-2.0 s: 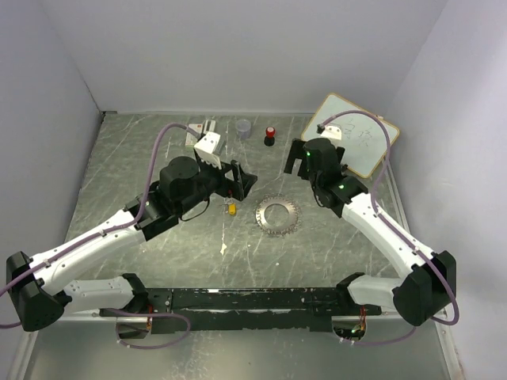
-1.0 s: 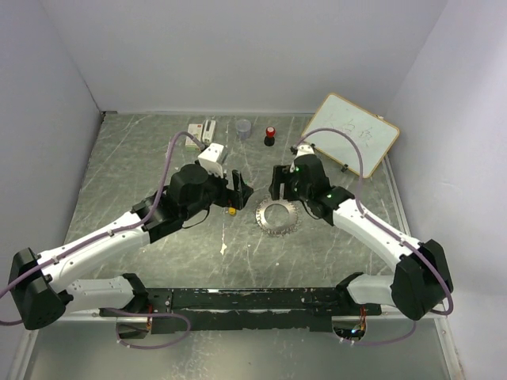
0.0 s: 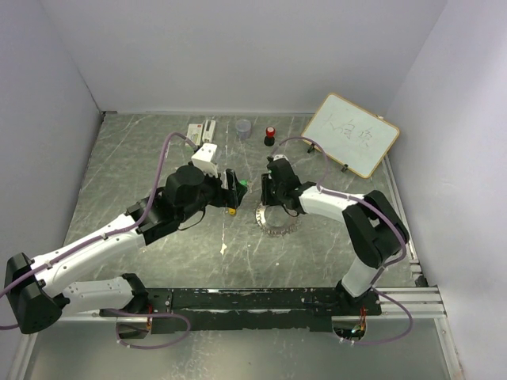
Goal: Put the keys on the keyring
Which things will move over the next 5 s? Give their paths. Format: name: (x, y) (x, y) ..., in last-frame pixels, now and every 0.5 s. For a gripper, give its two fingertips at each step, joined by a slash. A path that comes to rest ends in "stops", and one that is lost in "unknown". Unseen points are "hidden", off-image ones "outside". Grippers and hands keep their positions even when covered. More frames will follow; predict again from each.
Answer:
large metal keyring disc: (276, 215) (276, 215) (276, 215) (274, 210) (261, 186) (262, 199) (262, 191) (253, 192) (250, 189) (255, 192) (255, 191)
robot's left gripper: (222, 181)/(246, 188) (221, 181)/(245, 188) (221, 181)/(245, 188) (221, 181)/(244, 188) (220, 180)/(244, 187) (217, 177)/(241, 184) (220, 175)/(244, 182) (223, 166)/(246, 174) (224, 164)/(247, 173) (227, 171)/(249, 182) (228, 171)/(249, 182)
robot's right gripper: (262, 198)/(268, 198) (264, 197)/(269, 196) (266, 197)/(268, 197) (268, 195)/(269, 195) (274, 179)/(275, 178) (267, 178)/(268, 177) (264, 173)/(265, 172) stops

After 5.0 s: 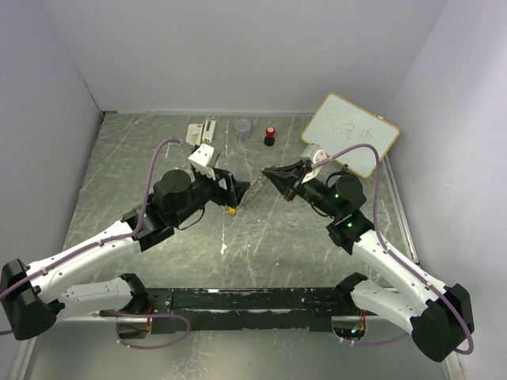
large metal keyring disc: (254, 191) (259, 192) (265, 188) (262, 191) (256, 185) (254, 186) (231, 223) (227, 230) stops
robot's left gripper: (228, 171)/(249, 182) (225, 172)/(247, 182) (221, 176)/(244, 184) (236, 175)/(255, 191) (246, 180)/(263, 196) (250, 184)/(254, 187) (247, 177)/(247, 177) (241, 175)/(242, 176) (216, 178)/(240, 187) (213, 181)/(238, 189) (212, 182)/(237, 189)
robot's right gripper: (263, 170)/(264, 169) (264, 169)/(264, 169) (266, 168)/(266, 167) (266, 170)/(267, 169) (265, 170)/(266, 169) (265, 169)/(266, 169) (270, 168)/(285, 157) (270, 170)/(287, 160) (253, 209)/(264, 204) (242, 230)/(253, 225) (237, 221)/(248, 216)

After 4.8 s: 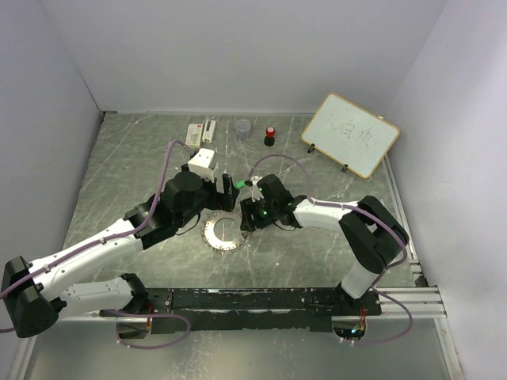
large metal keyring disc: (227, 230) (226, 230) (232, 234) (244, 204) (251, 198) (251, 190) (252, 180) (248, 174) (243, 177) (241, 178) (240, 183)
robot's left gripper: (212, 182)/(238, 189) (210, 182)/(235, 188) (207, 181)/(233, 187) (207, 180)/(232, 187) (213, 178)/(237, 188) (218, 178)/(241, 189) (230, 175)/(252, 189) (249, 181)/(255, 185) (245, 179)/(246, 180) (239, 182)/(241, 183) (236, 186)/(237, 188)
robot's right gripper: (241, 228)/(252, 223) (236, 216)/(241, 214) (243, 213)/(243, 213) (249, 192)/(250, 191) (254, 177)/(255, 177) (257, 168)/(258, 167) (256, 164)/(257, 163) (256, 163)/(257, 162) (255, 162)/(256, 162) (257, 162)/(278, 152) (261, 160)/(283, 151)

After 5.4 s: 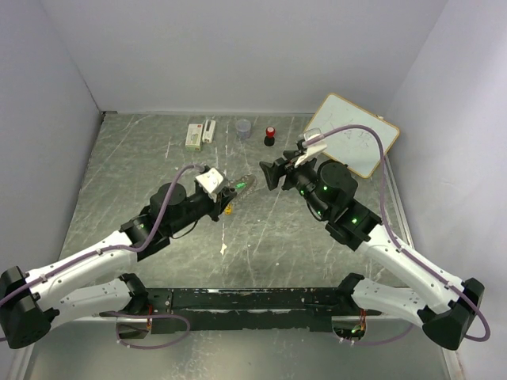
large metal keyring disc: (239, 188) (239, 189) (238, 187) (238, 186) (238, 185) (237, 184) (238, 183) (239, 182) (231, 180) (219, 178) (217, 180)
robot's left gripper: (234, 190)/(235, 191) (233, 191)/(234, 192) (233, 189)/(234, 191) (233, 189)/(234, 190) (232, 189)/(234, 190) (231, 187)/(233, 188) (233, 187)/(235, 188) (232, 185)/(233, 186) (231, 184)/(232, 185) (215, 180)/(216, 181) (213, 180)/(214, 182)
robot's right gripper: (261, 161)/(283, 151) (246, 175)/(261, 162) (249, 174)/(265, 163) (247, 175)/(263, 164) (238, 184)/(249, 171) (254, 169)/(270, 159) (253, 171)/(269, 161) (257, 169)/(274, 161) (268, 165)/(286, 158) (254, 186)/(268, 180) (239, 191)/(248, 185)

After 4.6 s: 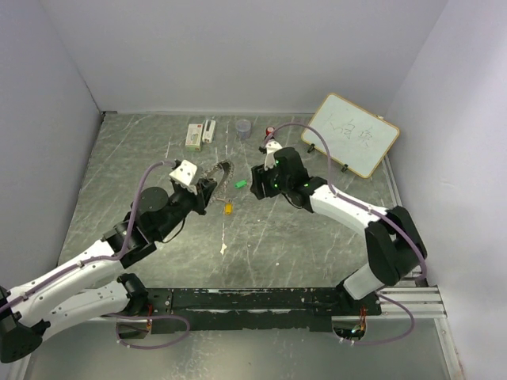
large metal keyring disc: (216, 177) (217, 181) (212, 182) (207, 182) (205, 183) (204, 183) (204, 182) (203, 182) (203, 182) stops
robot's left gripper: (213, 179)/(215, 180) (214, 182)/(215, 183) (210, 183)/(211, 184) (204, 182)/(206, 183) (203, 182)/(205, 183) (203, 182)/(205, 183) (202, 181)/(203, 182) (200, 181)/(202, 182) (201, 181)/(203, 182) stops
robot's right gripper: (251, 189)/(263, 184) (235, 189)/(244, 183) (228, 200)/(235, 192) (223, 203)/(229, 194) (225, 203)/(230, 196) (226, 200)/(228, 198) (231, 195)/(232, 194) (227, 183)/(235, 176) (242, 179)/(251, 174) (245, 179)/(253, 175) (243, 182)/(248, 179)

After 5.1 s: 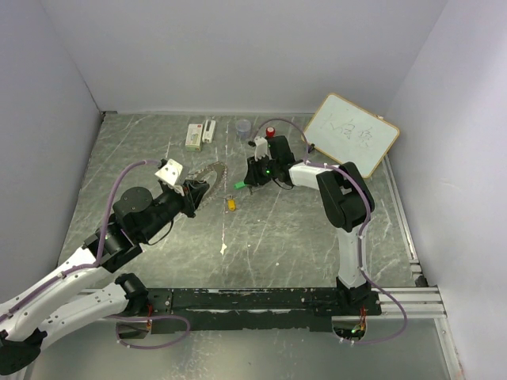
large metal keyring disc: (208, 181) (208, 181) (218, 177) (229, 174) (235, 175) (238, 175) (239, 173) stops
key with green tag: (242, 184) (251, 179) (258, 166) (262, 157) (261, 166) (261, 173) (259, 177) (258, 177) (251, 184) (249, 181) (247, 179)
robot's left gripper: (205, 181)/(207, 182) (205, 181)/(207, 182) (217, 179)/(218, 180) (226, 176)/(227, 177) (230, 179)/(232, 180) (232, 177)/(233, 179) (232, 175)/(234, 177) (233, 175)/(234, 177) stops
robot's right gripper: (244, 182)/(247, 180) (251, 184)/(252, 183) (262, 148)/(263, 147) (266, 148)/(267, 147) (264, 159)/(264, 158) (264, 165)/(265, 164) (261, 169)/(261, 168) (260, 169)/(261, 168) (254, 176)/(254, 175) (253, 171)/(253, 171) (252, 170)/(252, 170)

